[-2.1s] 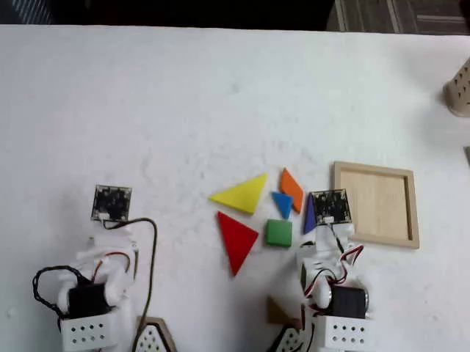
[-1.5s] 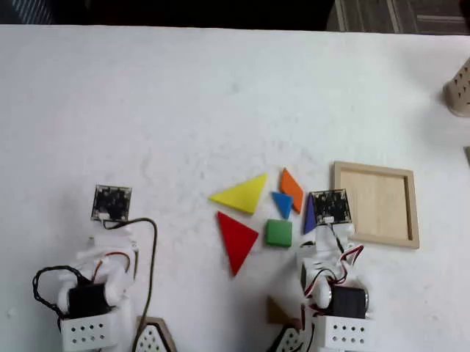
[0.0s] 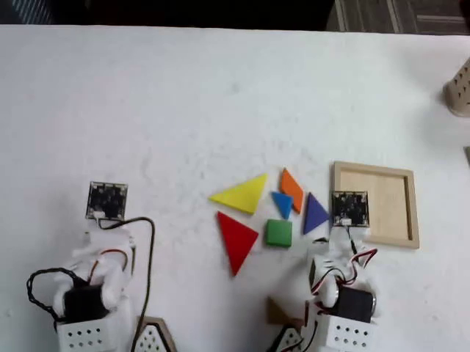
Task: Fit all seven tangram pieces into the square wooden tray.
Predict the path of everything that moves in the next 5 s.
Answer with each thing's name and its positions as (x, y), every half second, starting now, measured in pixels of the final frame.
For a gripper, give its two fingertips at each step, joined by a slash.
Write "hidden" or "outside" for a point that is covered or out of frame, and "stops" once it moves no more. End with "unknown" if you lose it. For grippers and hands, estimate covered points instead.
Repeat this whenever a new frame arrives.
green square: (278, 233) (278, 233) (278, 233) hidden (278, 233) (278, 233) (278, 233) (278, 233) (278, 233) (279, 232) (284, 224)
brown small triangle: (277, 313) (277, 313) (277, 313) (277, 313) (277, 313) (277, 313) hidden hidden hidden (271, 296) (267, 230)
left gripper: (104, 252)/(113, 252) (96, 251)/(105, 251) (98, 251)/(107, 251) (106, 248)/(116, 250) (160, 247)/(169, 259) (246, 286)/(241, 322) (270, 288)/(263, 341) (276, 276)/(269, 332) (278, 279)/(270, 327) (273, 279)/(266, 303) (258, 223)/(260, 242)
right gripper: (339, 257)/(328, 256) (341, 257)/(330, 256) (310, 240)/(298, 245) (278, 238)/(267, 245) (340, 208)/(323, 206) outside outside outside outside outside outside

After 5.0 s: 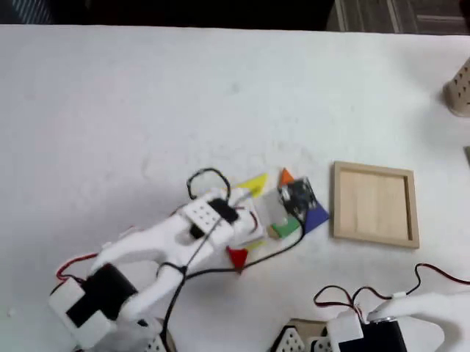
brown small triangle: (267, 230) (262, 218) (260, 213) stops
left gripper: (258, 223)/(260, 242) (235, 195)/(248, 215) (197, 183)/(215, 197) (148, 181)/(168, 186) (109, 180)/(131, 177) (109, 180)/(131, 177) (109, 180)/(131, 177) (109, 180)/(131, 177) (101, 181)/(123, 176) (97, 183)/(118, 178) (96, 183)/(117, 178)
right gripper: outside outside outside outside (412, 201)/(394, 194) (415, 206)/(399, 201) (418, 206)/(405, 201) (421, 198)/(410, 194) (419, 155)/(401, 150) (420, 179)/(402, 172) (428, 216)/(406, 207)

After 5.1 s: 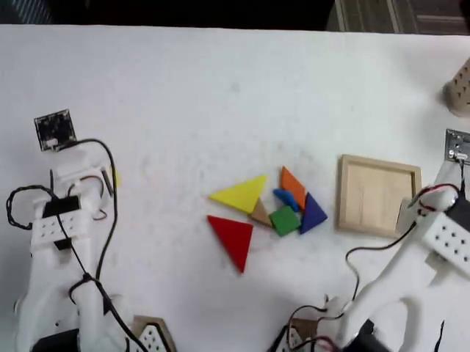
green square: (285, 220) (285, 220) (285, 220) (285, 220) (285, 220) (281, 220) (272, 219) stops
purple medium triangle: (312, 214) (312, 214) (312, 214) (312, 214) (312, 214) (307, 217) (297, 223) stops
square wooden tray: (381, 198) (381, 198) (376, 196) (372, 195) (371, 195) (363, 194) (353, 194) (357, 202) (357, 202) (357, 202) (353, 199)
right gripper: (430, 224)/(408, 215) (433, 196)/(413, 187) (418, 190)/(404, 184) (412, 188)/(401, 183) (410, 187)/(399, 183) (406, 181)/(396, 177) (401, 172)/(389, 169) (404, 177)/(387, 171) (361, 183)/(342, 181) (328, 189)/(309, 190) (326, 180)/(309, 181)

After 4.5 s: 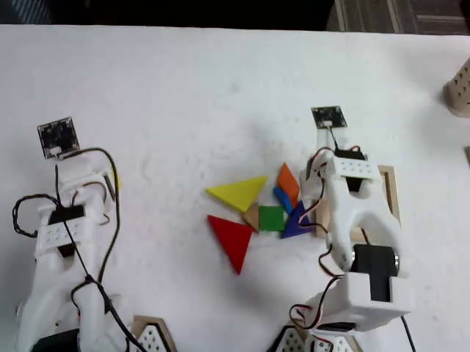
purple medium triangle: (297, 223) (297, 223) (297, 223) (297, 223) (297, 223) (300, 223) (311, 224) stops
square wooden tray: (357, 202) (353, 199) (350, 196) (347, 192) (350, 194) (350, 193) (353, 189) (352, 180) (346, 183) stops
right gripper: (328, 189)/(309, 190) (326, 180)/(309, 181) (323, 171)/(309, 172) (320, 162)/(308, 163) (309, 171)/(292, 174) (313, 203)/(298, 205) (323, 196)/(310, 199) (329, 181)/(317, 183) (333, 188)/(319, 190) (355, 202)/(340, 204) (378, 189)/(361, 188)

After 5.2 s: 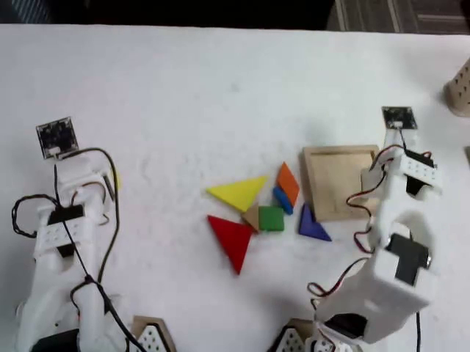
square wooden tray: (347, 183) (324, 184) (302, 185) (262, 196) (210, 197) (180, 197) (175, 199) (175, 199) (175, 199) (168, 201) (165, 202)
left gripper: (99, 188)/(119, 181) (99, 188)/(119, 181) (99, 188)/(119, 181) (99, 188)/(119, 181) (99, 188)/(119, 181) (99, 188)/(119, 181) (109, 199)/(141, 195) (116, 214)/(167, 208) (107, 215)/(147, 210) (96, 200)/(132, 197) (94, 184)/(129, 184)
right gripper: (388, 184)/(369, 181) (366, 183)/(352, 181) (345, 181)/(334, 181) (305, 189)/(295, 191) (251, 188)/(242, 192) (229, 189)/(215, 195) (259, 193)/(240, 198) (283, 186)/(261, 189) (283, 186)/(261, 189) (292, 187)/(270, 189) (297, 187)/(275, 188)

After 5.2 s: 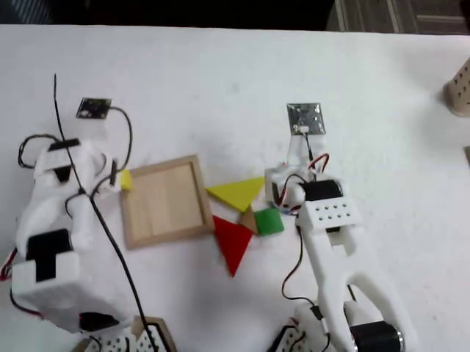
yellow large triangle: (239, 192) (239, 192) (239, 192) (240, 192) (246, 190) (259, 183) (265, 180) stops
red large triangle: (231, 241) (231, 241) (231, 241) (231, 241) (234, 242) (245, 247) stops
brown small triangle: (248, 221) (248, 221) (248, 221) (248, 221) (250, 222) (258, 225) stops
square wooden tray: (165, 202) (155, 200) (147, 199) (149, 199) (163, 201) (187, 205) stops
left gripper: (95, 178)/(131, 180) (110, 171)/(138, 174) (130, 166)/(153, 170) (174, 170)/(196, 179) (211, 186)/(229, 198) (229, 198)/(247, 209) (186, 195)/(206, 201) (161, 192)/(181, 194) stops
right gripper: (297, 187)/(275, 188) (297, 187)/(275, 188) (298, 187)/(276, 188) (302, 185)/(280, 186) (305, 185)/(283, 185) (311, 187)/(289, 187) (318, 205)/(296, 205) (314, 232)/(294, 238) (311, 234)/(294, 241) (310, 230)/(294, 236) (313, 222)/(299, 225)

